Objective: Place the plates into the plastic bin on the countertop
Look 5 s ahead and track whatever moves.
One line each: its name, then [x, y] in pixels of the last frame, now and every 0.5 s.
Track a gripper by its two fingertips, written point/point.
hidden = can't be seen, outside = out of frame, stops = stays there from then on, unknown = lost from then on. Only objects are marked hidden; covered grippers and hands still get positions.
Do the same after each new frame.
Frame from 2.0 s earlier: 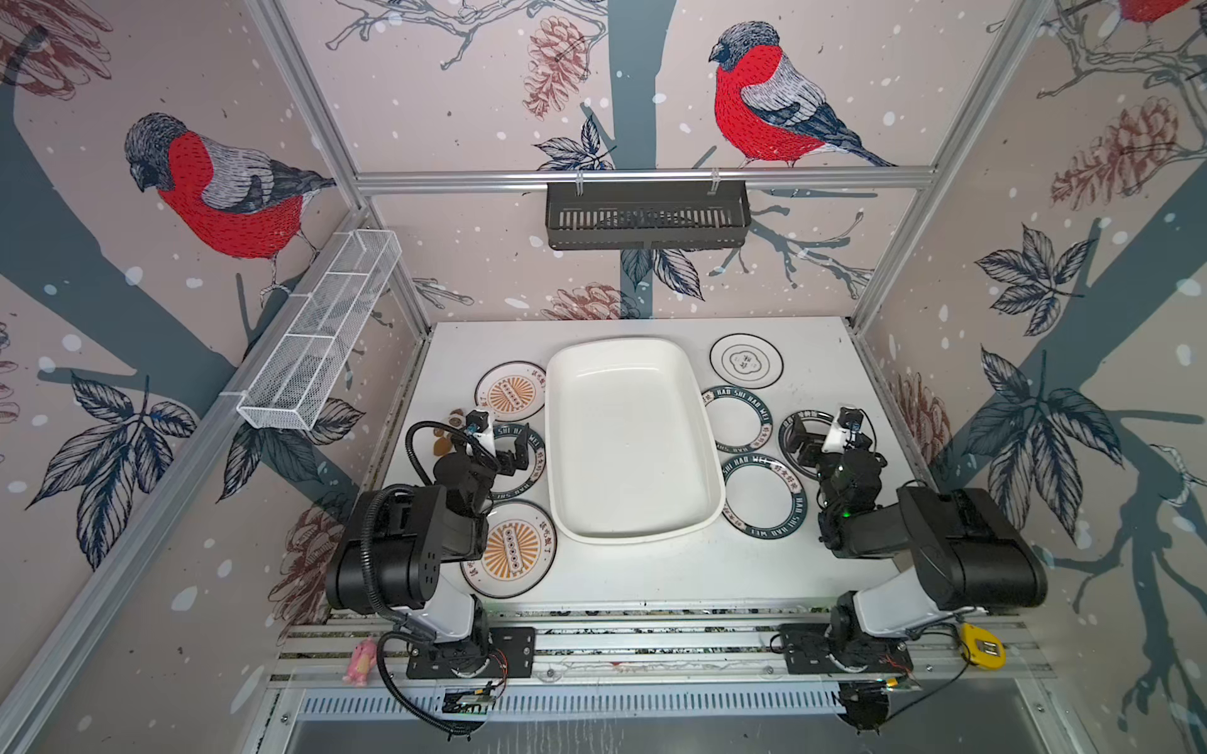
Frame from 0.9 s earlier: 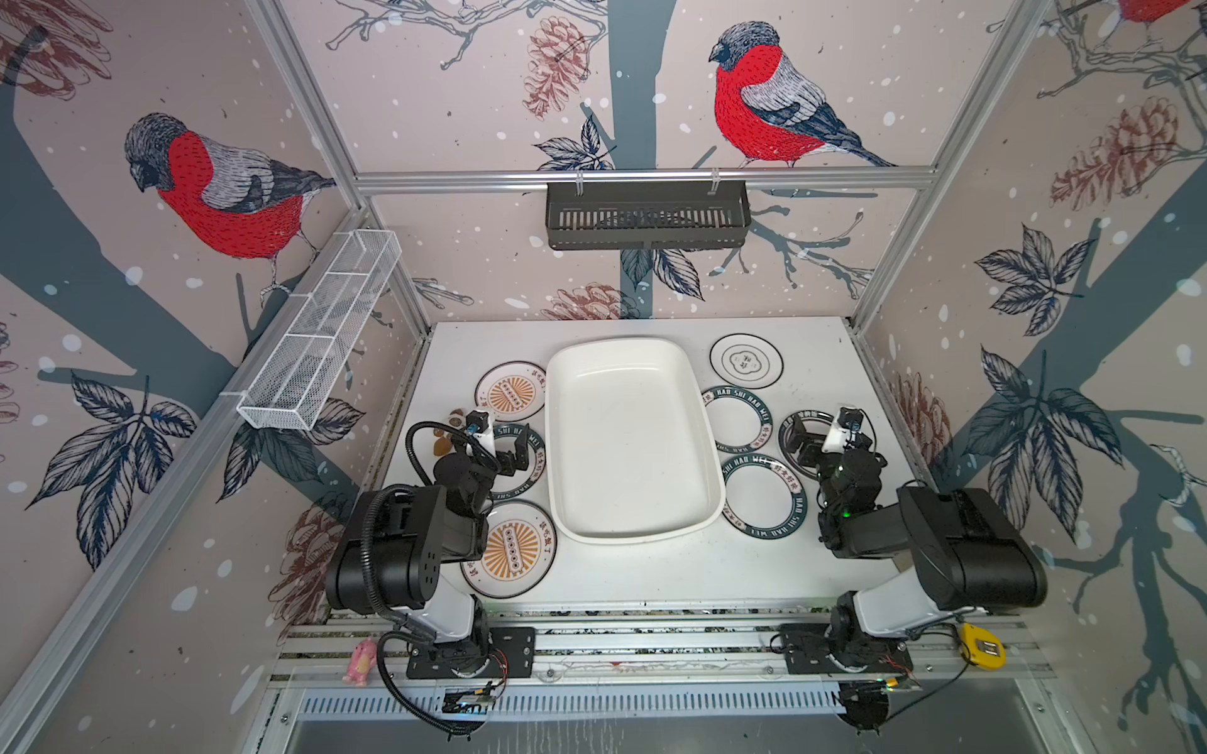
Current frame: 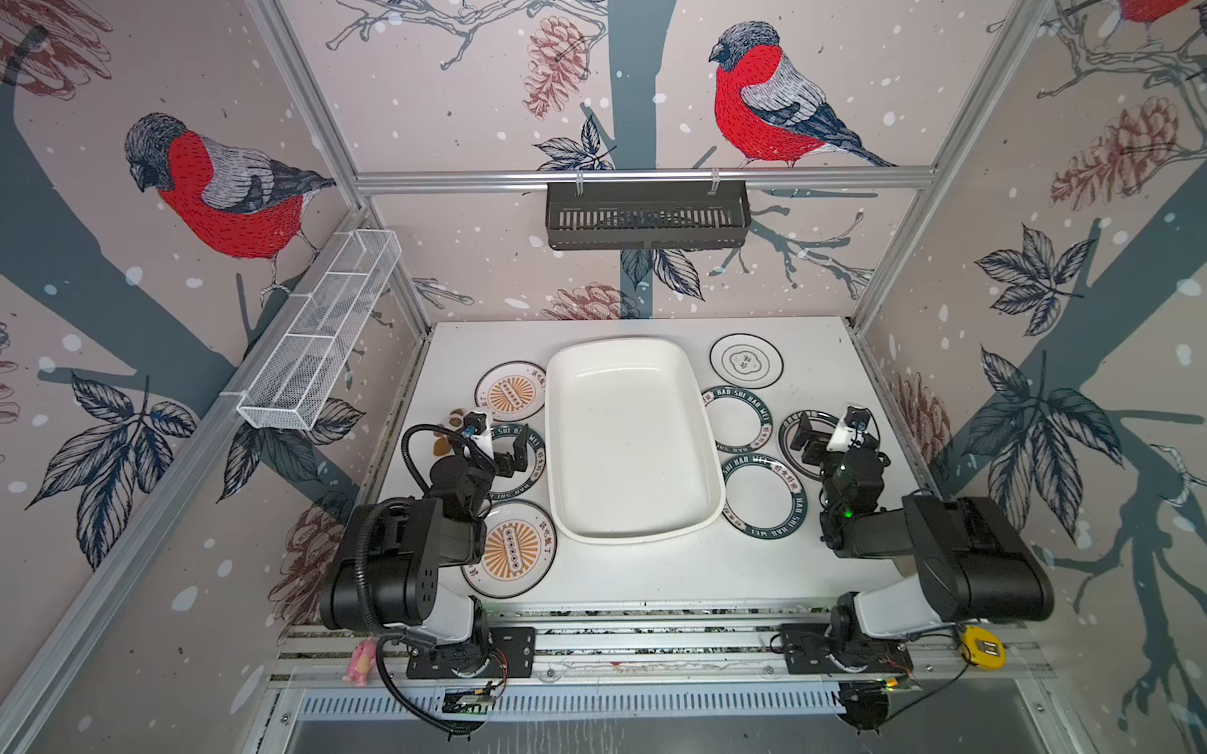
robot's left gripper: [481, 418]/[526, 425] [474, 379]/[520, 387] [487, 365]/[532, 378] [492, 378]/[536, 397] [499, 384]/[541, 407] [510, 377]/[549, 399] [516, 379]/[554, 399] [523, 386]/[559, 405] [528, 386]/[564, 406] stops
robot's right gripper: [804, 413]/[849, 421] [828, 370]/[869, 393] [800, 371]/[826, 389] [785, 375]/[803, 392] [786, 364]/[801, 381] [784, 363]/[796, 378] [778, 353]/[789, 368] [775, 359]/[785, 372] stops

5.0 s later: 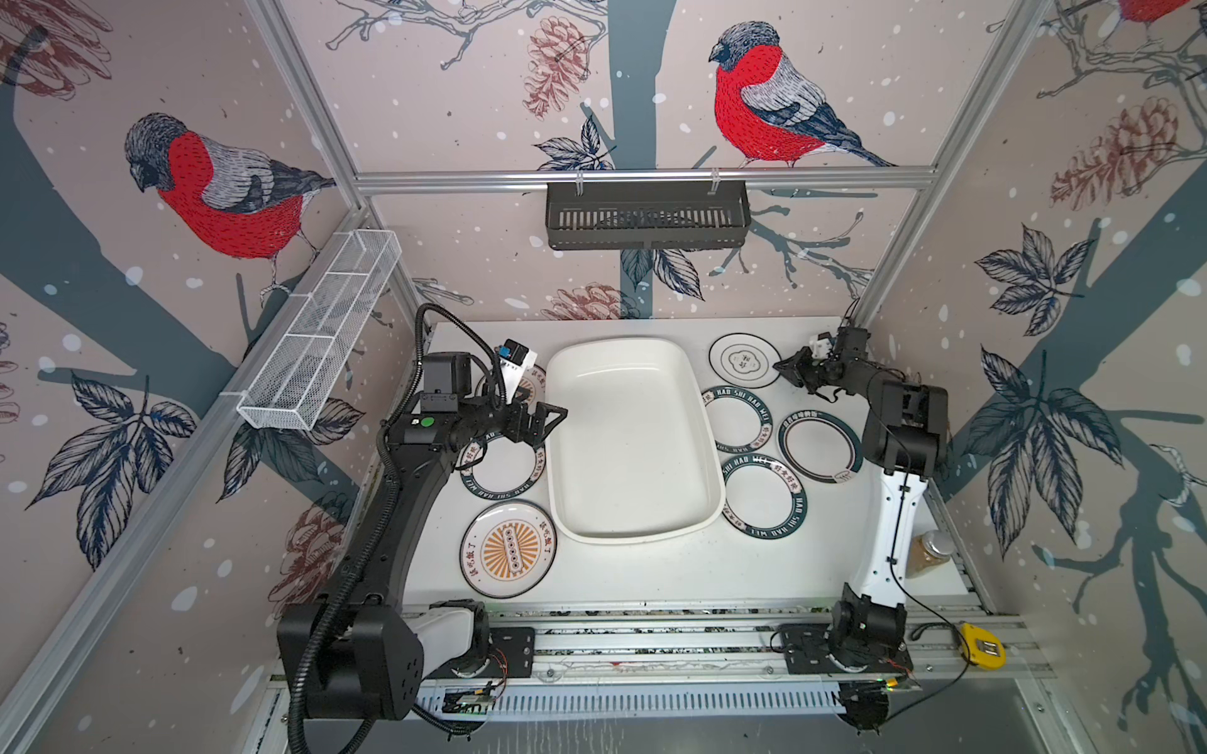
white plate with thin black rings: [745, 360] [747, 358] [753, 349] [750, 338] [702, 341] [643, 383] [619, 407] [613, 408] [607, 409] stops
robot's right gripper: [778, 364]/[779, 366] [778, 364]/[778, 365] [788, 353]/[788, 354] [788, 345]/[788, 346] [740, 345]/[741, 346] [681, 380]/[682, 381] [654, 403]/[655, 403] [641, 408]/[641, 409] [639, 407]/[640, 408] stops

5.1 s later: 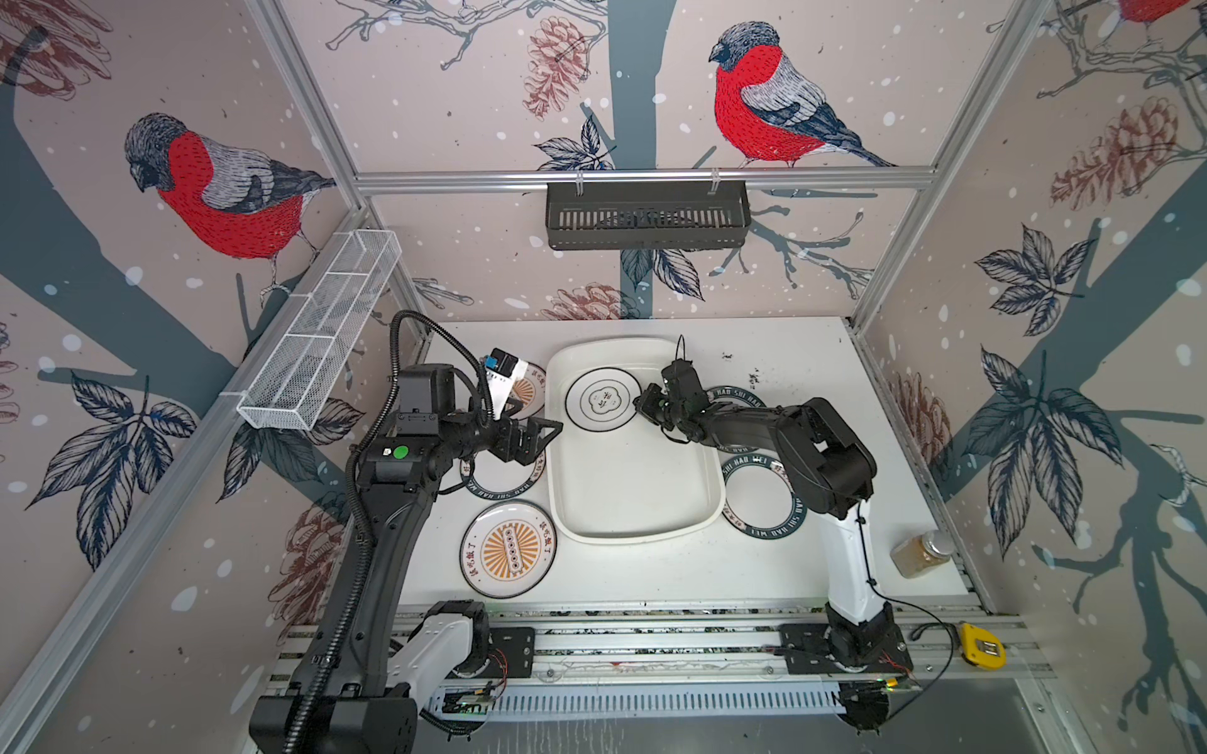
robot's left gripper: [523, 404]/[561, 426] [526, 405]/[562, 428] [526, 405]/[562, 427] [526, 404]/[563, 426] [518, 396]/[557, 419] [518, 400]/[557, 423] [522, 401]/[560, 424] [547, 388]/[581, 417] [553, 394]/[584, 425] stops
robot's right gripper: [633, 398]/[635, 400] [630, 398]/[636, 403] [622, 391]/[637, 400] [633, 391]/[651, 399] [657, 371]/[676, 379] [769, 396]/[788, 410] [801, 420]/[821, 441] [855, 450]/[871, 478] [858, 468]/[871, 494] [858, 470]/[866, 491] [849, 465]/[855, 481]

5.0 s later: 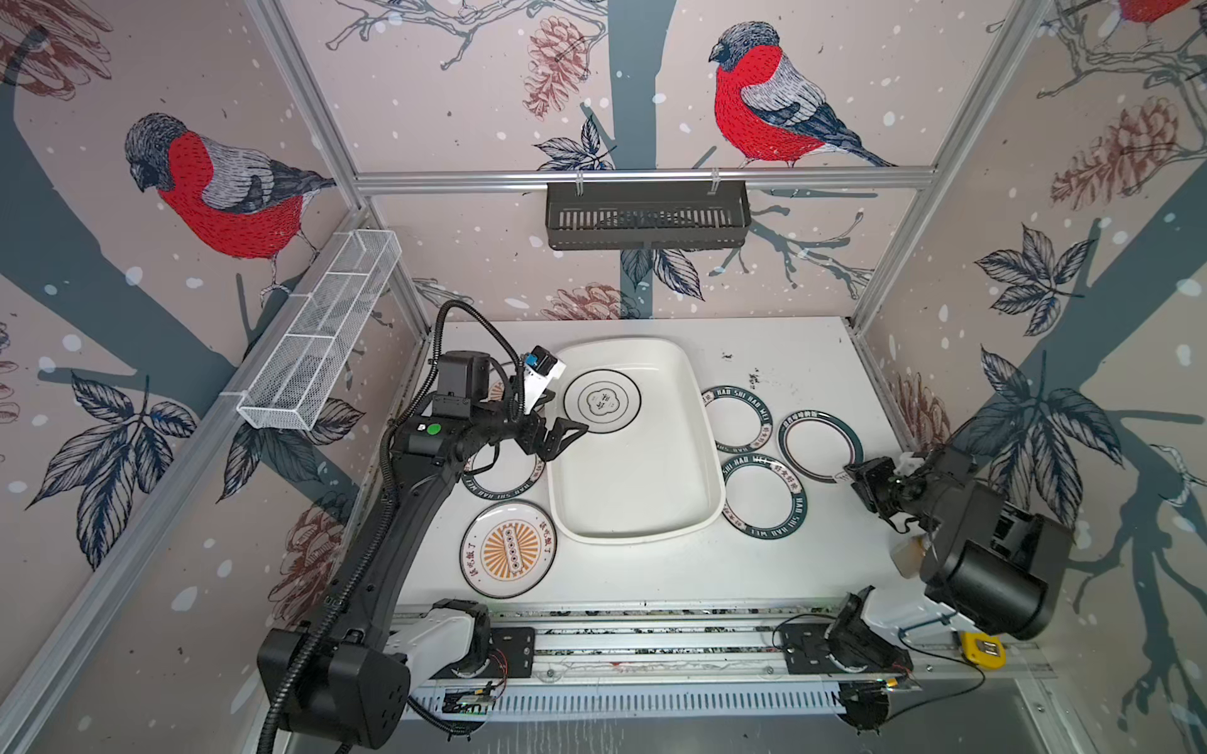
plate with green and red rim: [820, 445] [817, 443] [817, 443] [820, 442] [830, 433] [835, 412] [802, 379] [753, 370] [693, 378] [634, 386] [630, 390]
robot's left gripper: [555, 395]/[586, 427] [557, 396]/[587, 428] [559, 395]/[589, 428] [559, 395]/[589, 429] [559, 395]/[589, 428] [553, 390]/[586, 422] [549, 388]/[583, 419] [542, 380]/[579, 409] [539, 382]/[577, 413] [530, 390]/[571, 419] [531, 389]/[572, 418]
robot's right gripper: [849, 465]/[855, 481] [843, 463]/[846, 472] [846, 469]/[847, 472] [849, 466]/[849, 467] [861, 456]/[861, 458] [873, 439]/[874, 440] [850, 405]/[851, 406] [773, 373]/[773, 374] [700, 375]/[701, 376] [669, 390]/[669, 391] [662, 392]/[663, 393]

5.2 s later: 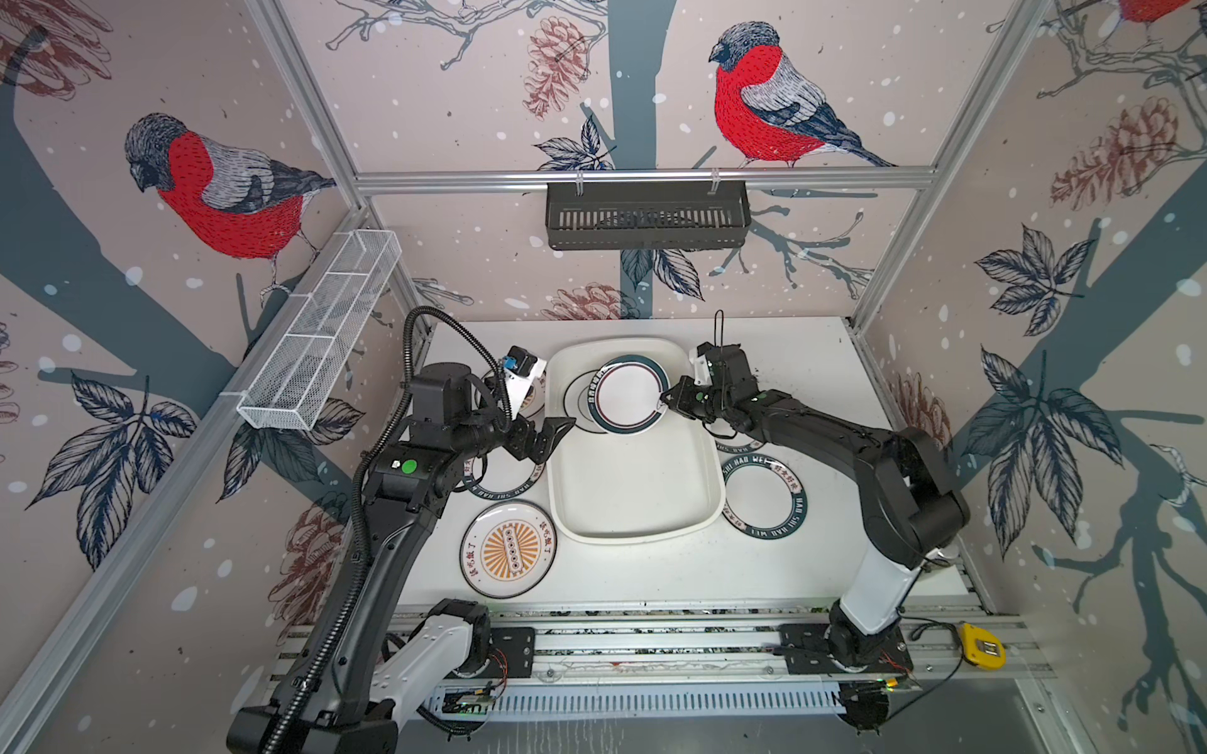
plate with green and red rim: [628, 392] [616, 391] [608, 394] stops
robot's right gripper: [661, 396]/[662, 396] [648, 388]/[649, 389] [639, 393]/[640, 393] [636, 397]/[637, 398] [636, 397]/[639, 399] [637, 396]/[643, 400] [636, 393]/[643, 397] [707, 369]/[716, 375] [771, 416]/[780, 425] [780, 430]/[787, 439] [772, 432]/[778, 441]

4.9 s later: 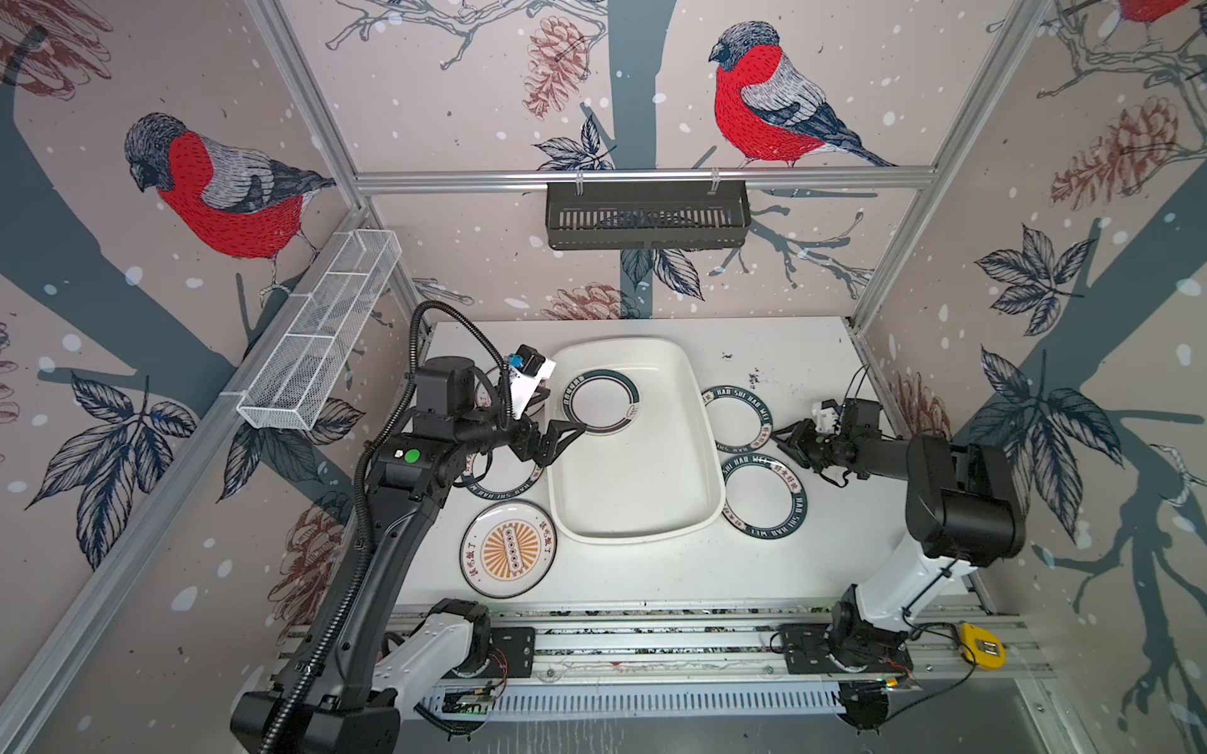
plate with lettered green rim: [734, 418] [734, 418] [734, 418] [734, 418] [734, 418] [741, 414] [749, 408] [758, 395] [766, 384] [769, 373] [764, 371]
robot's right gripper: [773, 433]/[779, 441] [772, 426]/[778, 434] [766, 423]/[770, 430] [762, 421]/[766, 427] [764, 422]/[765, 425] [768, 423]/[769, 424] [784, 415]/[784, 416] [793, 404]/[793, 405] [802, 393]/[802, 394] [806, 382]/[807, 383] [793, 373]/[794, 374]

